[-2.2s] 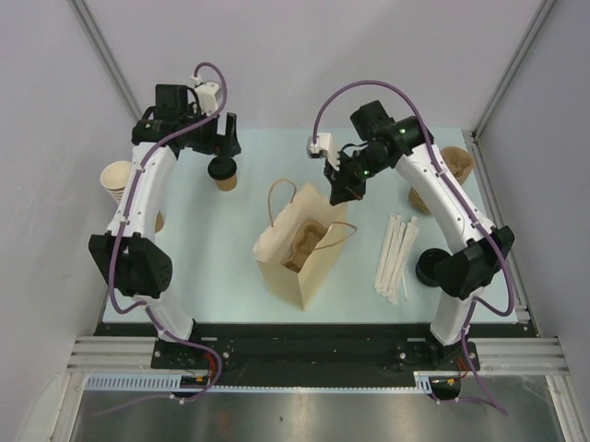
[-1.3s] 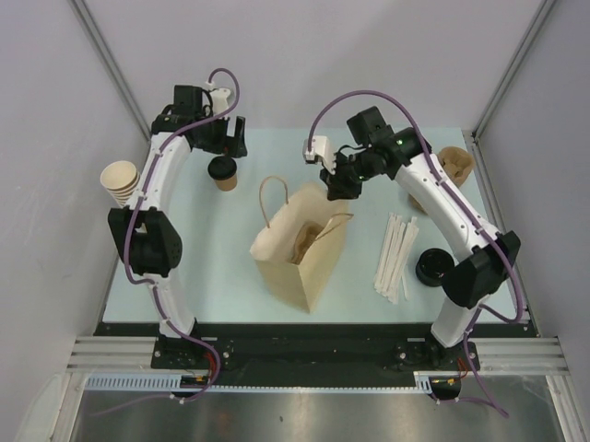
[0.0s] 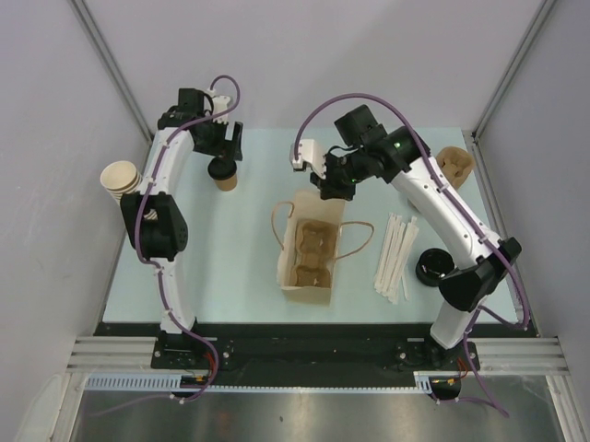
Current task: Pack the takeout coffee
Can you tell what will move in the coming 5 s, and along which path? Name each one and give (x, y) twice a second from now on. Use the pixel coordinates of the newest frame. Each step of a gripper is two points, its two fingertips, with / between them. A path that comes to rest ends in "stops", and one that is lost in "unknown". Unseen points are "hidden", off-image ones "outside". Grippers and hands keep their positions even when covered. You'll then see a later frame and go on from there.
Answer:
brown paper bag: (310, 248) (315, 246) (315, 246) (315, 246) (315, 246) (315, 246) (315, 247) (315, 251) (321, 239) stops
robot's left gripper: (216, 153)/(241, 158) (216, 152)/(241, 157) (215, 158)/(240, 161) (214, 157)/(239, 160) (222, 135)/(239, 157) (308, 191)/(308, 201) (325, 214)/(325, 214) (329, 216)/(329, 216) (318, 231)/(318, 231) (313, 230)/(313, 230) (310, 243)/(310, 243)
robot's right gripper: (322, 197)/(322, 197) (328, 195)/(334, 175) (316, 194)/(316, 194) (321, 218)/(321, 218) (316, 182)/(317, 179) (321, 186)/(325, 174) (324, 196)/(324, 196) (332, 198)/(332, 198) (344, 188)/(344, 188) stops

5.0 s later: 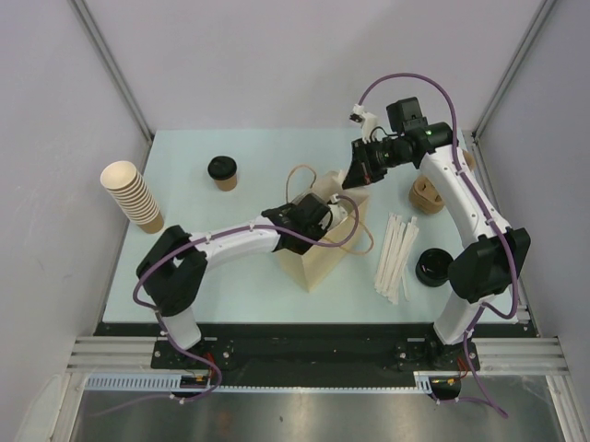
robot's left gripper: (309, 244)/(309, 244) (309, 250)/(309, 250) (307, 257)/(307, 257) (307, 256)/(307, 256) (318, 227)/(318, 228) (322, 165)/(338, 191) (250, 115)/(278, 129) (208, 146)/(236, 152) (204, 146)/(231, 153) (206, 158)/(232, 163) (204, 164)/(229, 166)

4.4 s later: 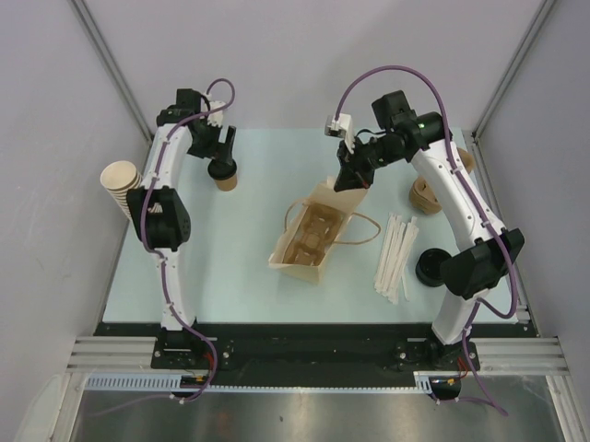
robot's left gripper: (206, 157)/(231, 163) (205, 163)/(229, 166) (206, 165)/(231, 167) (207, 162)/(231, 163) (210, 165)/(234, 165) (210, 158)/(233, 158) (212, 160)/(235, 160) (214, 165)/(236, 164) stops

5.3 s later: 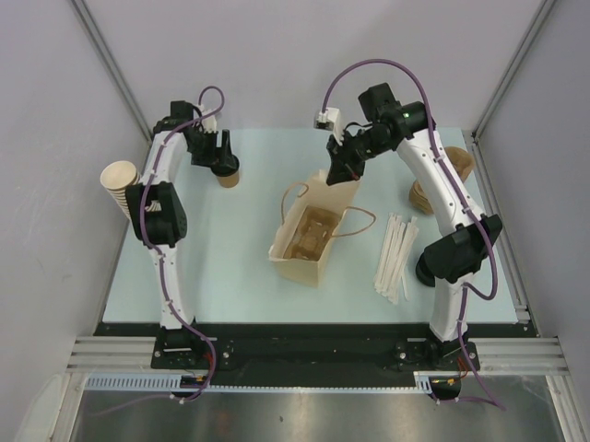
brown paper bag: (312, 230) (315, 231) (310, 229) (313, 231) (310, 232) (308, 228) (308, 224) (304, 224) (303, 226) (294, 223) (279, 216)
coffee cup with black lid: (226, 170) (228, 143) (259, 135) (310, 169) (314, 190) (305, 199) (296, 208) (298, 214) (295, 218) (285, 220) (272, 221)
single cardboard cup carrier: (312, 239) (308, 241) (310, 239) (313, 240) (311, 241) hidden hidden hidden hidden hidden (289, 218)
robot's left gripper: (215, 166)/(235, 166) (214, 139)/(233, 143) (247, 123)/(262, 144) (300, 153)/(306, 181) (304, 179)/(317, 201) (304, 190)/(317, 212) (287, 202)/(300, 222) (291, 203)/(300, 225) (287, 209)/(295, 233) (278, 200)/(290, 223) (263, 215)/(278, 239)
robot's right gripper: (327, 183)/(327, 183) (320, 184)/(320, 184) (323, 181)/(323, 181) (325, 177)/(325, 177) (324, 177)/(324, 177) (329, 171)/(329, 171) (337, 199)/(337, 198) (338, 165)/(353, 155) (315, 187)/(322, 173) (319, 177)/(319, 177) (311, 183)/(311, 183)

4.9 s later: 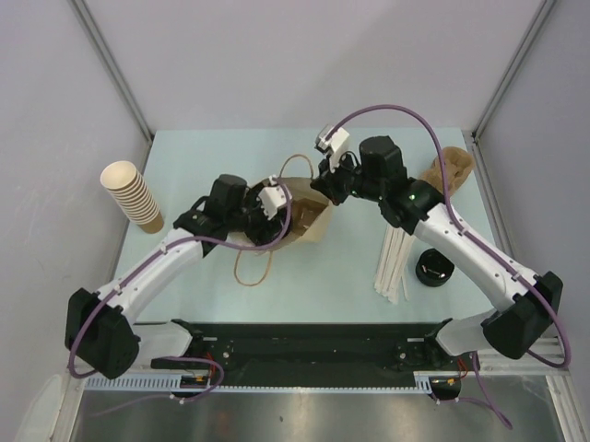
brown paper bag: (280, 215) (274, 221) (268, 224) (269, 224) (272, 216) (272, 213) (271, 215) (270, 220) (265, 227) (261, 236) (257, 241)
coffee cup with black lid: (273, 221) (268, 219) (263, 215) (263, 215) (262, 209) (265, 205) (265, 208) (267, 215) (270, 221) (272, 229) (272, 235)
single cardboard cup carrier: (290, 218) (284, 219) (279, 221) (279, 222) (280, 219) (280, 216) (279, 218) (277, 222) (273, 226) (269, 232) (267, 236)
robot's left gripper: (267, 211)/(280, 235) (256, 211)/(273, 234) (251, 204)/(269, 227) (250, 208)/(270, 229) (248, 201)/(271, 216) (249, 199)/(274, 209) (252, 203)/(276, 216) (251, 211)/(274, 225) (253, 214)/(275, 230) (262, 222)/(280, 244) (265, 224)/(280, 250)
robot's right gripper: (313, 182)/(313, 182) (302, 193)/(302, 193) (300, 197)/(300, 197) (299, 200)/(299, 200) (300, 200)/(300, 200) (301, 201)/(301, 201) (304, 195)/(304, 195) (299, 198)/(301, 193) (291, 202)/(291, 202) (289, 210)/(289, 210) (287, 217)/(287, 217)

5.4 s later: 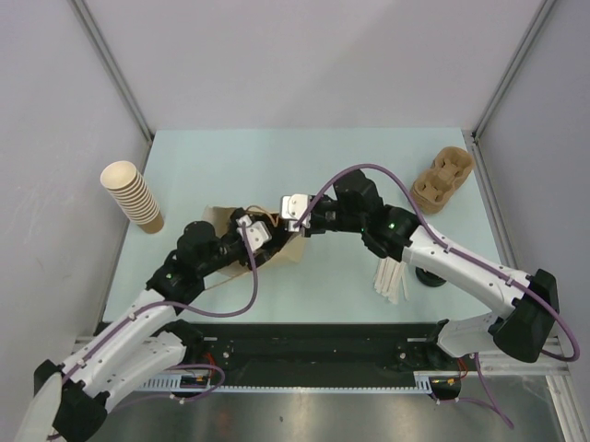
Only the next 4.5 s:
brown paper bag: (254, 239) (259, 238) (262, 233) (265, 231) (262, 218) (265, 215) (271, 213) (274, 222) (271, 227) (263, 235)
coffee cup with black lid: (272, 235) (270, 231) (268, 221) (271, 216) (278, 217) (280, 213) (282, 208) (284, 210) (281, 217) (285, 236)
single cardboard cup carrier: hidden hidden (264, 233) (267, 231) (269, 225) (273, 221) (278, 219) (281, 229) (277, 233) (272, 241)
robot's left gripper: (262, 219)/(277, 246) (256, 221)/(276, 242) (256, 208)/(278, 228) (260, 208)/(281, 227) (265, 212)/(286, 226) (269, 208)/(290, 219) (274, 197)/(291, 213) (277, 197)/(289, 221) (277, 204)/(283, 233) (281, 222)/(284, 252)
robot's right gripper: (286, 212)/(286, 212) (286, 206)/(286, 206) (292, 202)/(292, 202) (294, 201)/(294, 201) (286, 208)/(286, 208) (291, 199)/(291, 199) (296, 192)/(296, 192) (298, 195)/(298, 195) (295, 207)/(295, 207) (286, 211)/(286, 211)

